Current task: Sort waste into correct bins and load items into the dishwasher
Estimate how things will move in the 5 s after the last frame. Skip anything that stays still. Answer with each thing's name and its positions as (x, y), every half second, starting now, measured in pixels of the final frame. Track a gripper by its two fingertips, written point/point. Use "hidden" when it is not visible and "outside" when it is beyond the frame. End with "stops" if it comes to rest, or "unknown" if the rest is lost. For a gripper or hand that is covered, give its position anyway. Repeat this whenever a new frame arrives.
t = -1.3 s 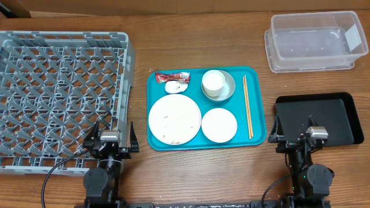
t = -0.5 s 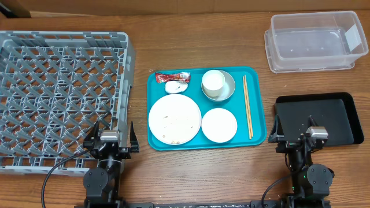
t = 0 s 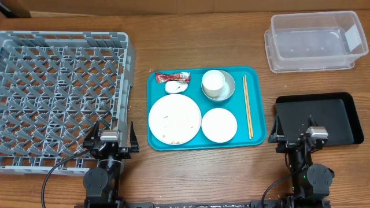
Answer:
robot's left gripper: (99, 123)/(131, 123) (99, 123)/(131, 123) (99, 123)/(131, 123) (99, 123)/(131, 123) (100, 123)/(131, 123) (101, 123)/(133, 123) (101, 123)/(133, 123) (119, 120)/(147, 126) (147, 129)/(160, 156) (141, 127)/(164, 133) (146, 127)/(171, 132)

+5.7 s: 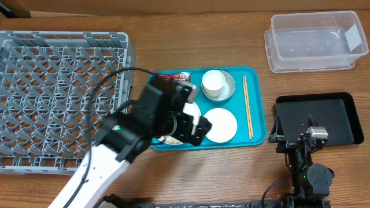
small pinkish-white bowl: (219, 125) (219, 125) (219, 125) (219, 125) (219, 125) (219, 125) (219, 125) (219, 126) (215, 120) (198, 85) (92, 59)
robot's left gripper: (184, 118)/(212, 129) (198, 130)/(225, 141) (200, 127)/(229, 143) (215, 120)/(241, 136) (224, 125)/(239, 133) (227, 133)/(238, 139) (228, 133)/(240, 140) (230, 136)/(235, 139) (236, 133)/(236, 133) (224, 95)/(224, 95) (109, 52)/(109, 52)

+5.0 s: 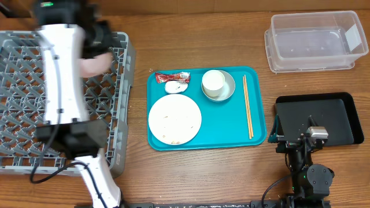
small pinkish-white bowl: (92, 59) (63, 55) (47, 72) (57, 64) (57, 68) (52, 75) (54, 90) (55, 94) (55, 94) (55, 95) (54, 97)
robot's left gripper: (109, 52)/(109, 52) (65, 50)/(65, 50) (46, 67)/(46, 67) (57, 59)/(57, 59) (57, 64)/(57, 64) (50, 75)/(49, 70) (38, 102)/(33, 82) (3, 89)/(3, 89) (50, 83)/(50, 83) (43, 88)/(43, 88) (45, 90)/(46, 90)

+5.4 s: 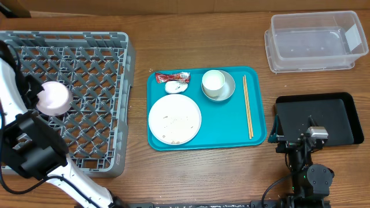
white cup: (213, 83) (213, 83) (213, 83) (213, 83) (213, 83) (213, 83) (213, 83) (213, 83) hidden hidden (111, 27)
robot's left gripper: (34, 107)/(34, 107) (47, 73)/(47, 73) (142, 55)/(154, 51) (209, 63)/(224, 74) (222, 80)/(230, 87) (220, 86)/(227, 90) (221, 89)/(224, 91) (220, 89)/(225, 92) (221, 93)/(221, 93) (227, 63)/(228, 63) (130, 25)/(130, 25)

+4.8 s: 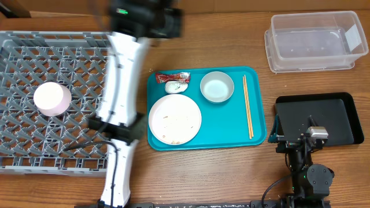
white cup: hidden (99, 31) (69, 40) (68, 46) (69, 47) (73, 47) (75, 49) (71, 54) (67, 60) (68, 61) hidden
robot's left gripper: (171, 30)/(172, 30) (100, 22)/(101, 21) (66, 36)/(66, 36) (63, 44)/(63, 44) (67, 48)/(67, 48) (74, 45)/(74, 45) (68, 48)/(68, 47) (64, 51)/(64, 49) (40, 61)/(37, 57) (34, 42)/(34, 42) (77, 19)/(77, 19)

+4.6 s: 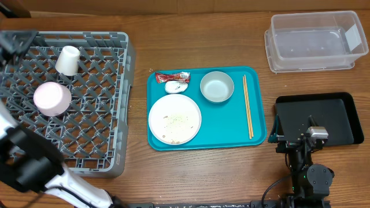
grey bowl: (217, 87) (217, 87) (217, 87) (217, 87) (217, 87) (217, 87) (217, 87) (217, 87) (217, 87) (200, 66) (123, 62)
robot's left gripper: (37, 30)/(37, 30) (80, 23)/(80, 23) (76, 44)/(76, 44) (68, 49)/(68, 49) (43, 65)/(43, 65) (41, 21)/(62, 11) (183, 40)/(207, 47) (213, 82)/(232, 97) (221, 95)/(226, 99) (224, 85)/(224, 85) (126, 57)/(126, 57)

